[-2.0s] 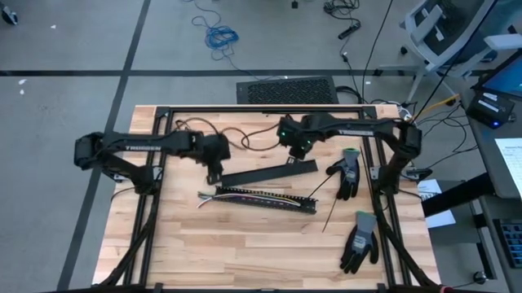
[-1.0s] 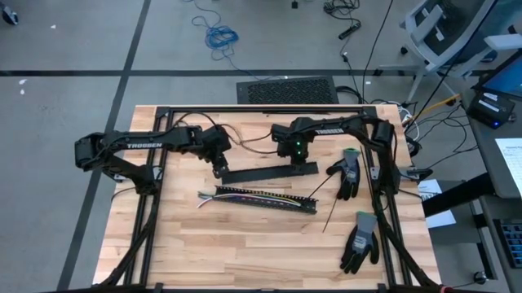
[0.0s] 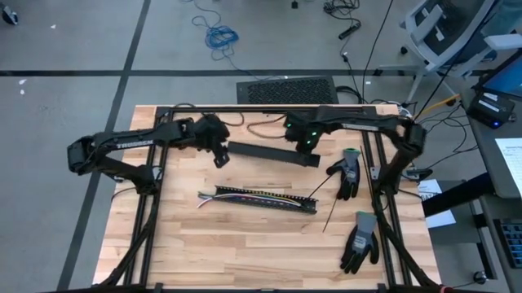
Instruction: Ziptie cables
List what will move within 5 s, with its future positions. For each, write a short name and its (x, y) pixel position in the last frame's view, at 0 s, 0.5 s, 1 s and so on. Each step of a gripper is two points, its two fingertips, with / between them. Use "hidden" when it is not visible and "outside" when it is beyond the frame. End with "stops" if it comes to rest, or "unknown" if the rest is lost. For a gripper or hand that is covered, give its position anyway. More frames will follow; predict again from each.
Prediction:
black cable duct cover: (272, 154) (274, 163) (272, 167) (269, 168) (267, 171) (263, 184) (263, 184) (265, 183) (274, 171) (279, 164) (277, 161)
robot's left gripper: (226, 142)/(231, 150) (226, 142)/(228, 150) (242, 152)/(242, 157) (250, 157)/(250, 161) (250, 166)/(249, 170) (251, 169)/(250, 173) (247, 152)/(248, 159) (240, 147)/(240, 157) (240, 146)/(240, 156) (251, 127)/(251, 137) (251, 146)/(249, 153)
robot's right gripper: (300, 152)/(300, 152) (301, 149)/(301, 149) (293, 155)/(293, 155) (288, 152)/(288, 152) (285, 151)/(285, 151) (292, 153)/(292, 153) (288, 177)/(289, 174) (287, 187)/(290, 177) (292, 180)/(292, 179) (304, 159)/(304, 159) (296, 154)/(296, 154)

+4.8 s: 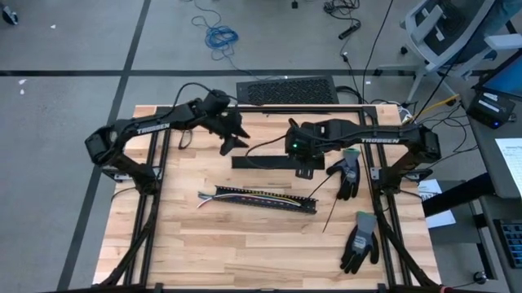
black cable duct cover: (278, 163) (275, 159) (271, 160) (269, 167) (269, 168) (268, 173) (268, 173) (271, 171) (269, 163) (261, 160) (259, 160)
robot's left gripper: (249, 140)/(248, 148) (251, 153)/(250, 160) (252, 156)/(251, 163) (244, 154)/(244, 161) (240, 162)/(240, 163) (240, 166)/(240, 166) (240, 161)/(240, 169) (241, 167)/(241, 170) (239, 161)/(239, 162) (231, 156)/(231, 156) (228, 155)/(228, 155)
robot's right gripper: (298, 155)/(298, 155) (290, 149)/(290, 149) (284, 144)/(284, 144) (284, 144)/(284, 144) (284, 145)/(284, 145) (283, 146)/(283, 146) (281, 146)/(281, 146) (281, 145)/(281, 145) (283, 139)/(283, 139) (297, 129)/(297, 129) (295, 149)/(296, 146)

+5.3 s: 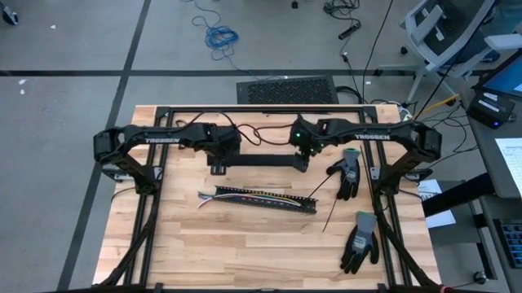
black cable duct cover: (257, 160) (259, 165) (259, 165) (261, 164) (263, 162) (261, 147) (262, 142) (265, 130) (266, 132) (258, 149) (252, 172)
robot's left gripper: (226, 154)/(226, 155) (228, 157)/(228, 157) (228, 156)/(228, 156) (228, 152)/(228, 152) (229, 143)/(229, 143) (226, 133)/(226, 133) (221, 123)/(221, 123) (217, 128)/(217, 128) (205, 130)/(205, 130) (206, 127)/(206, 127) (201, 117)/(202, 118)
robot's right gripper: (295, 160)/(299, 151) (295, 167)/(298, 158) (294, 178)/(296, 170) (295, 175)/(295, 174) (302, 171)/(302, 171) (299, 151)/(299, 151) (305, 149)/(305, 149) (310, 142)/(310, 142) (308, 142)/(308, 142) (303, 153)/(303, 153) (293, 157)/(294, 153)

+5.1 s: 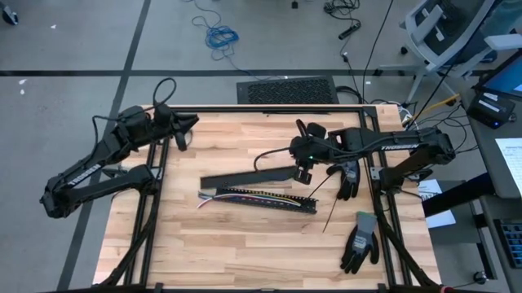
robot's left gripper: (200, 117)/(201, 120) (196, 120)/(198, 123) (200, 134)/(202, 137) (203, 130)/(204, 132) stops
robot's right gripper: (292, 156)/(294, 152) (283, 160)/(284, 157) (286, 162)/(290, 154) (253, 170)/(254, 157) (243, 179)/(242, 167) (241, 178)/(240, 165) (247, 182)/(245, 169) (242, 176)/(242, 164) (244, 177)/(243, 165) (247, 180)/(246, 167) (246, 184)/(245, 171)

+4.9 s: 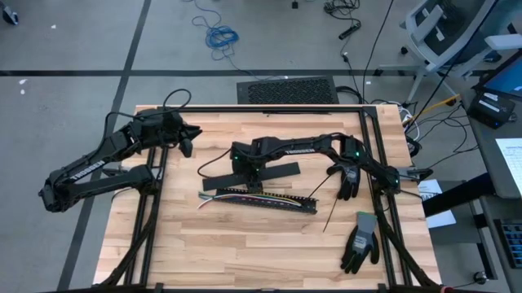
black cable duct cover: (250, 177) (250, 177) (253, 175) (260, 172) (272, 165) (272, 184) stops
robot's right gripper: (247, 185)/(246, 172) (247, 183)/(246, 170) (251, 183)/(251, 171) (257, 177)/(257, 169) (267, 167)/(268, 158) (273, 155)/(273, 154) (284, 186)/(285, 181) (267, 188)/(269, 174) (261, 191)/(263, 177) (261, 191)/(263, 178) (254, 166)/(257, 152)

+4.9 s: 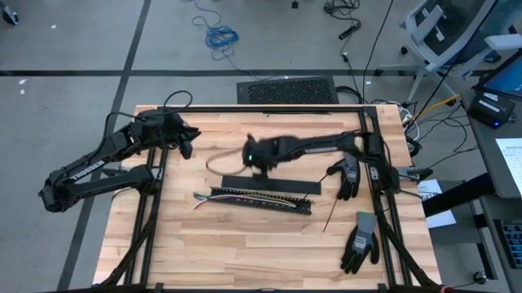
black cable duct cover: (271, 185) (271, 185) (271, 185) (271, 185) (271, 185) (271, 185) (271, 185) (274, 176) (277, 168) stops
black slotted cable duct: (261, 200) (261, 200) (261, 200) (261, 200) (261, 200) (261, 200) (265, 202) (258, 195) (254, 188) stops
bundle of coloured cables: (244, 199) (244, 199) (244, 199) (244, 199) (244, 199) (244, 199) (247, 200) (245, 187) (244, 176) stops
black zip tie: (313, 187) (313, 187) (313, 187) (313, 187) (313, 187) (313, 187) (318, 188) (312, 211) (298, 213) (294, 212) (294, 212)
robot's left gripper: (200, 131)/(202, 133) (215, 146)/(215, 149) (224, 165)/(224, 169) (228, 180)/(228, 180) (228, 178)/(228, 178) (223, 199)/(223, 199) (230, 199)/(230, 199) (225, 173)/(225, 173) (237, 159)/(237, 159) (217, 161)/(217, 161) (218, 170)/(218, 170)
robot's right gripper: (255, 176)/(257, 162) (285, 149)/(287, 144) (305, 210)/(305, 210) (316, 234)/(316, 234) (309, 199)/(309, 199) (297, 181)/(297, 181) (303, 190)/(303, 190) (296, 209)/(296, 209) (282, 209)/(282, 209) (283, 180)/(283, 180) (281, 183)/(281, 183)

